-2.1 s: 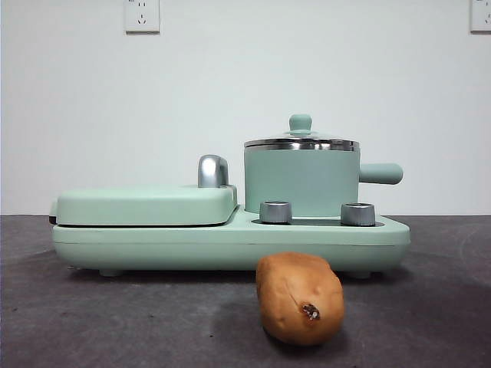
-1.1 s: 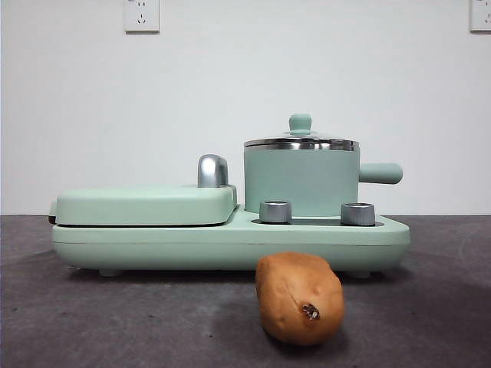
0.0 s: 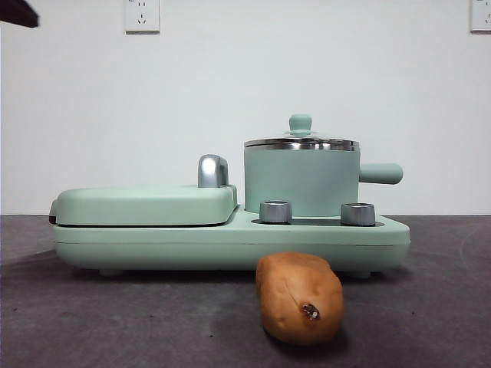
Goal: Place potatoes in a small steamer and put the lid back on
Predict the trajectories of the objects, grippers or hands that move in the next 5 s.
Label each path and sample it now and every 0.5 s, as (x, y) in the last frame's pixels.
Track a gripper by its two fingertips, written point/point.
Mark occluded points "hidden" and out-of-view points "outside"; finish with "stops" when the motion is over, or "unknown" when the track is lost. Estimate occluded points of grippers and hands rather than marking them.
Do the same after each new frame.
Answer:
glass lid with green knob: (302, 135) (302, 135) (302, 135) (302, 135) (302, 135) (302, 135) (302, 135) (302, 135) (304, 113) (262, 63) (197, 17)
left gripper: (38, 23)/(42, 0) (95, 17)/(105, 0) (114, 50)/(140, 0) (170, 47)/(206, 6) (224, 63)/(269, 32) (268, 90)/(314, 76) (283, 125)/(326, 116) (293, 131)/(319, 126) (294, 107)/(315, 102) (253, 52)/(274, 47) (209, 12)/(229, 6)

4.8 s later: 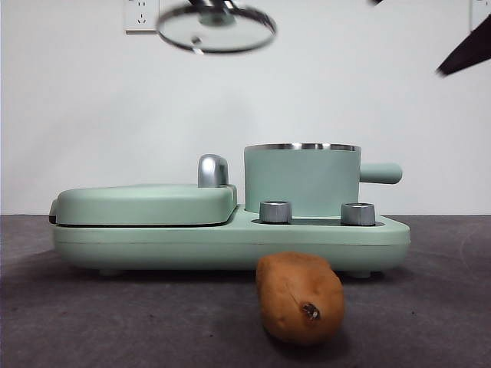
glass lid with green knob: (216, 27) (163, 0) (127, 0) (111, 4) (105, 4) (88, 6) (83, 6) (83, 6) (86, 6) (96, 3) (124, 1)
brown potato: (300, 298) (300, 298) (300, 298) (301, 291) (276, 179) (291, 109) (303, 134) hidden hidden hidden hidden
right gripper: (372, 4)/(438, 73) (251, 167)/(354, 200) (244, 276)/(354, 287) (258, 307)/(337, 293) (243, 192)/(309, 178) (268, 117)/(316, 110) (282, 138)/(319, 135) (287, 165)/(315, 163) (279, 159)/(319, 159) (288, 95)/(339, 102) outside

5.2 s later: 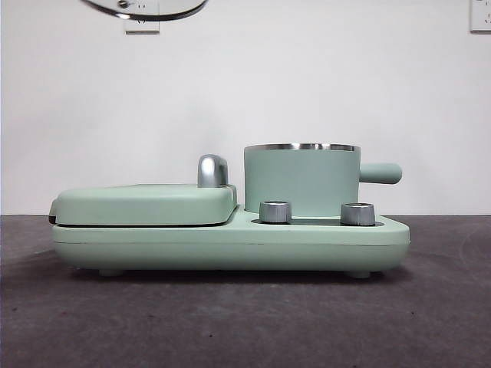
glass lid with green knob: (141, 0) (209, 1) (278, 69) (304, 113) (299, 122) (300, 130) (302, 133) stops
left gripper: outside outside (265, 57)/(289, 50) (294, 106)/(315, 101) (289, 118)/(309, 114) (290, 128)/(311, 124) (293, 129)/(314, 126) (288, 130)/(321, 125) (257, 88)/(310, 74) (224, 24)/(279, 0) outside

